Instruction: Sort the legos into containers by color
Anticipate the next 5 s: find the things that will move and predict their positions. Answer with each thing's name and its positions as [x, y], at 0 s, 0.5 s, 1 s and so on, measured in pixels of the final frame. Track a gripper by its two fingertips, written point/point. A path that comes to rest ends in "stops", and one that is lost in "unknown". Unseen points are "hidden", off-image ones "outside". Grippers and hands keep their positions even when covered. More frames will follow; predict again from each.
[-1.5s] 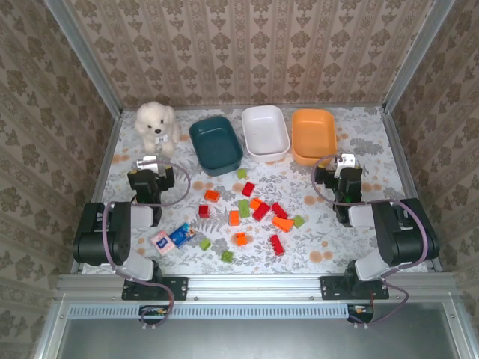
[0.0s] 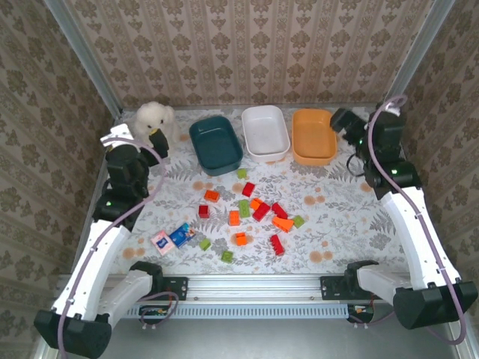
small green lego: [298, 221] [298, 221] [298, 221] [299, 204] [302, 174] [304, 145] [307, 143] [308, 145] hidden [308, 145] [308, 145]
robot's left gripper: [125, 144]/[155, 133] [203, 196]/[226, 194] [214, 205]/[237, 205] [215, 205]/[237, 205] [217, 198]/[240, 197] [226, 178]/[249, 173] [227, 170]/[250, 165] [202, 188]/[227, 183] [190, 212]/[213, 210] [200, 212]/[209, 212] [203, 168]/[212, 167]
robot's right gripper: [339, 114]/[363, 130] [308, 202]/[325, 218] [296, 215]/[308, 228] [296, 219]/[303, 226] [298, 177]/[304, 182] [305, 139]/[310, 143] [305, 139]/[313, 145] [293, 131]/[307, 138] [257, 192]/[272, 192] [258, 191]/[272, 190] [256, 178]/[271, 176]

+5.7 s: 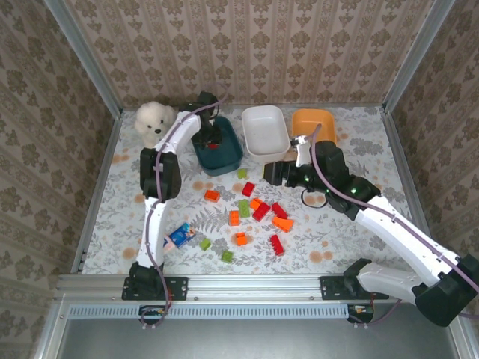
long orange lego: [282, 224] [282, 224] [282, 224] [282, 224] [284, 224] [285, 224] [289, 225] [287, 209] [274, 166] [265, 140] [263, 141]
robot's left gripper: [208, 145]/[216, 144] [207, 146]/[220, 143] [199, 128]/[215, 123] [199, 185]/[215, 181] [199, 187]/[215, 183] [205, 191]/[220, 187] [208, 190]/[223, 186] [214, 190]/[229, 187] [216, 175]/[230, 169] [210, 157]/[223, 149] [209, 158]/[222, 150]
robot's right gripper: [264, 168]/[280, 166] [273, 171]/[291, 169] [282, 183]/[301, 181] [275, 219]/[294, 211] [277, 225]/[291, 216] [280, 226]/[290, 220] [286, 230]/[295, 225] [286, 226]/[294, 222] [268, 159]/[275, 158] [263, 136]/[269, 136] [257, 137]/[271, 138]

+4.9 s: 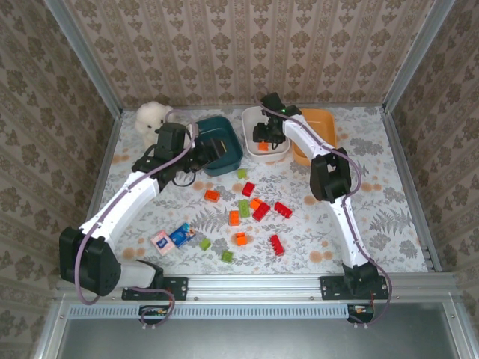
long red lego: [283, 210] [283, 210] [283, 210] [283, 210] [283, 210] [270, 193] [250, 166] [233, 153] stops
robot's left gripper: [209, 158]/[223, 149] [206, 164]/[219, 156] [219, 184]/[235, 181] [265, 199]/[280, 199] [276, 218]/[293, 210] [282, 215]/[288, 211] [256, 177]/[261, 174] [228, 149]/[232, 146] [227, 158]/[235, 154] [216, 150]/[228, 144] [171, 196]/[187, 184]
robot's right gripper: [258, 139]/[271, 140] [259, 112]/[273, 113] [265, 145]/[282, 143] [310, 172]/[330, 173] [319, 180]/[339, 181] [320, 182]/[341, 183] [310, 178]/[331, 178] [292, 174]/[311, 174] [285, 175]/[304, 174] [252, 203]/[269, 192] [213, 204]/[229, 190]

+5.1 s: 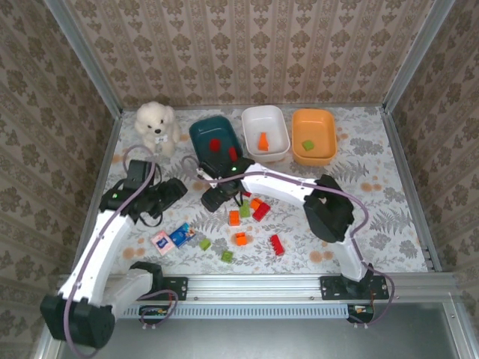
long red lego: [277, 245] [277, 245] [277, 245] [277, 245] [277, 245] [277, 245] [277, 245] [277, 245] [277, 245] [277, 246] [273, 222]
robot's left gripper: [166, 204]/[182, 191] [159, 216]/[174, 202] [158, 218]/[174, 204] [179, 199]/[194, 189] [204, 179]/[220, 172] [209, 179]/[225, 173] [214, 183]/[230, 178] [240, 212]/[257, 214] [263, 235]/[283, 233] [269, 249]/[283, 246] [275, 229]/[281, 228]
robot's right gripper: [211, 203]/[226, 189] [211, 205]/[225, 190] [210, 199]/[216, 193] [233, 158]/[240, 154] [270, 140]/[278, 140] [271, 141]/[282, 143] [263, 127]/[277, 129] [276, 164]/[295, 162] [309, 214]/[328, 213] [310, 226]/[329, 225] [307, 225]/[326, 223]

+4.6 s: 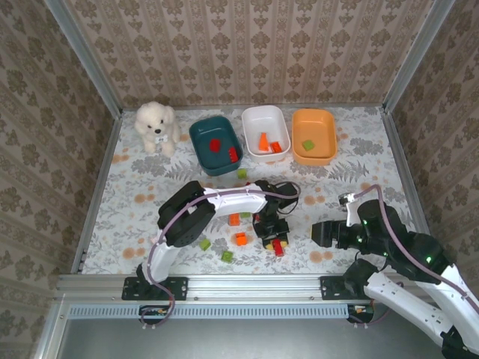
long red lego: [277, 246] [272, 215] [221, 158] [222, 158] stops
robot's left gripper: [273, 249]/[281, 247] [269, 218]/[275, 217] [219, 159]/[225, 157] [217, 159]/[222, 157] [219, 161]/[229, 158] [207, 150]/[222, 145] [155, 196]/[172, 185] [131, 223]/[147, 210] [126, 229]/[143, 215] [132, 227]/[149, 214] [178, 198]/[194, 189]
robot's right gripper: [311, 228]/[329, 226] [305, 222]/[323, 219] [276, 197]/[295, 195] [262, 184]/[281, 181] [259, 186]/[277, 182] [239, 206]/[254, 192] [213, 252]/[221, 230] [196, 254]/[208, 234] [199, 250]/[211, 237] [204, 242]/[211, 236] [269, 146]/[278, 145]

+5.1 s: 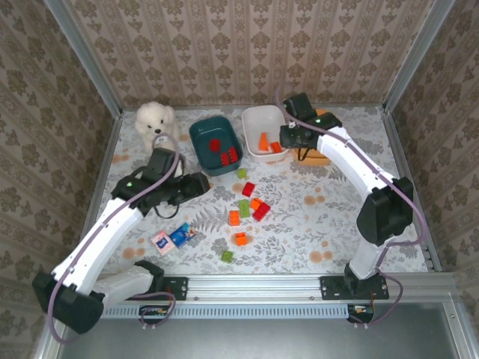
long red lego: [261, 212] [261, 212] [261, 212] [261, 212] [261, 212] [261, 212] [261, 212] [260, 212] hidden hidden [212, 154]
robot's left gripper: [190, 193]/[205, 186] [224, 175]/[240, 171] [231, 177]/[248, 174] [232, 182]/[248, 179] [225, 184]/[242, 184] [242, 205]/[256, 210] [249, 210]/[263, 216] [254, 213]/[266, 220] [257, 215]/[263, 219] [227, 164]/[234, 165] [207, 162]/[214, 161]
robot's right gripper: [285, 140]/[294, 140] [306, 145]/[313, 146] [305, 151]/[315, 153] [304, 135]/[319, 138] [298, 137]/[317, 137] [301, 203]/[317, 201] [302, 206]/[318, 206] [302, 205]/[318, 205] [301, 205]/[318, 205] [296, 196]/[314, 197] [281, 178]/[300, 178]

